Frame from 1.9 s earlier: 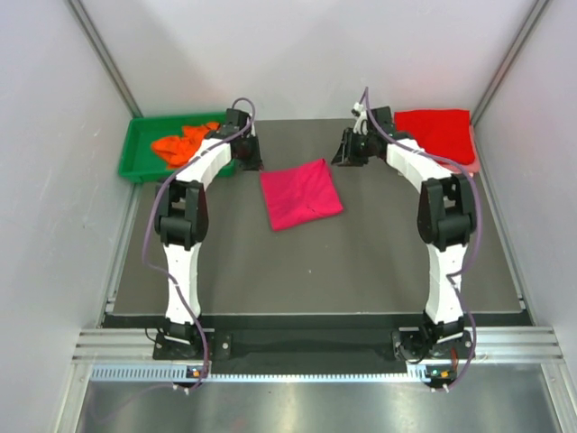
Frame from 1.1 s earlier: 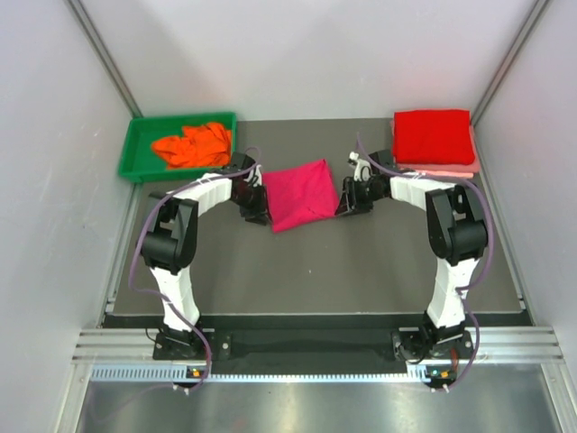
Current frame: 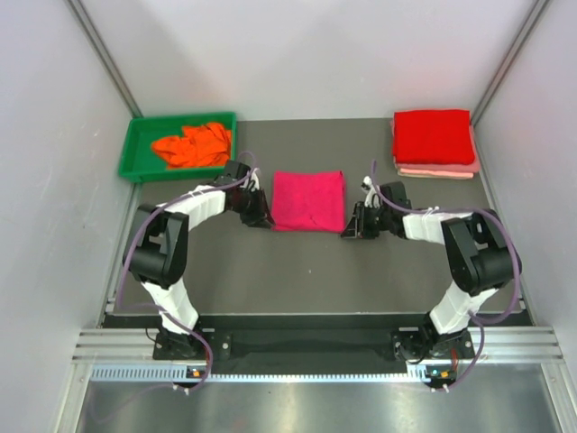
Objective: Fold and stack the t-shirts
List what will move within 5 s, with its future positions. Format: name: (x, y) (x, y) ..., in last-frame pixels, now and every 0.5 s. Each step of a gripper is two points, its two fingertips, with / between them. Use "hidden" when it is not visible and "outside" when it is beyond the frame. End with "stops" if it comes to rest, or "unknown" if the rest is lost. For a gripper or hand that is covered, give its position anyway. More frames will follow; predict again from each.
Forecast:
robot's left gripper: (272, 226)/(274, 225) (281, 178)/(286, 176) (284, 180)/(289, 179) (280, 175)/(286, 173) (269, 209)/(275, 207) (272, 209)/(278, 207) (275, 208)/(281, 206) (278, 205)/(284, 203) (275, 228)/(281, 227) (272, 200)/(278, 199) (269, 217)/(275, 216)
robot's right gripper: (342, 235)/(345, 235) (338, 188)/(349, 189) (345, 183)/(345, 183) (348, 177)/(348, 177) (305, 211)/(305, 211) (309, 214)/(309, 214) (318, 218)/(318, 218) (334, 183)/(336, 183) (342, 182)/(343, 182) (342, 176)/(354, 178) (335, 180)/(348, 181)

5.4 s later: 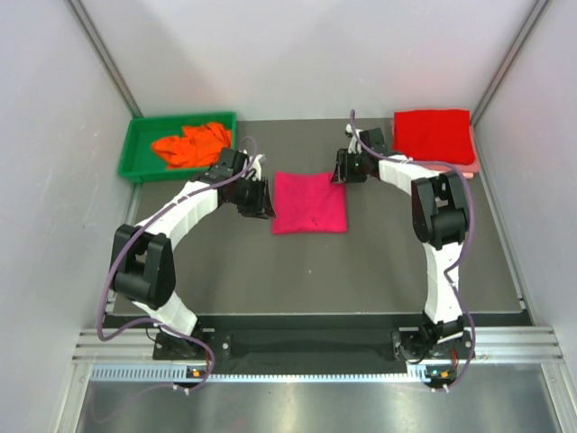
folded magenta t-shirt: (309, 203) (309, 203) (320, 193) (339, 179) (375, 158) (408, 141) (417, 126) (428, 126) (435, 132) stops
robot's right gripper: (332, 182)/(341, 182) (336, 184)/(337, 184) (341, 171)/(341, 171) (357, 152)/(357, 152) (381, 128)/(381, 128) (420, 110)/(420, 110) (436, 91)/(436, 91) (447, 94)/(447, 94) (465, 102)/(465, 102) (463, 102)/(463, 102) (461, 103)/(477, 104)

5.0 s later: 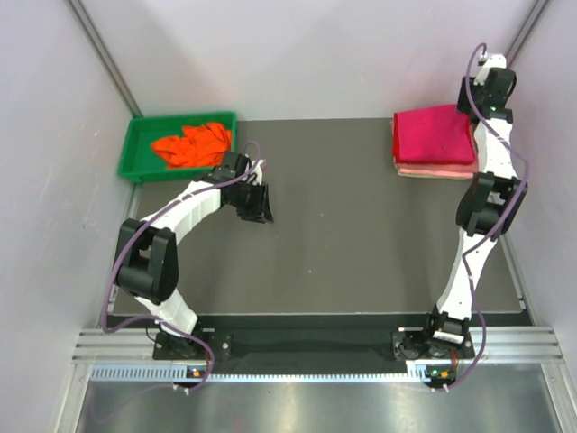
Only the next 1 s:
robot's left gripper: (266, 221)/(273, 221) (265, 198)/(271, 198) (240, 178)/(265, 185)
robot's right gripper: (461, 103)/(477, 104) (446, 120)/(460, 124) (403, 199)/(432, 205)

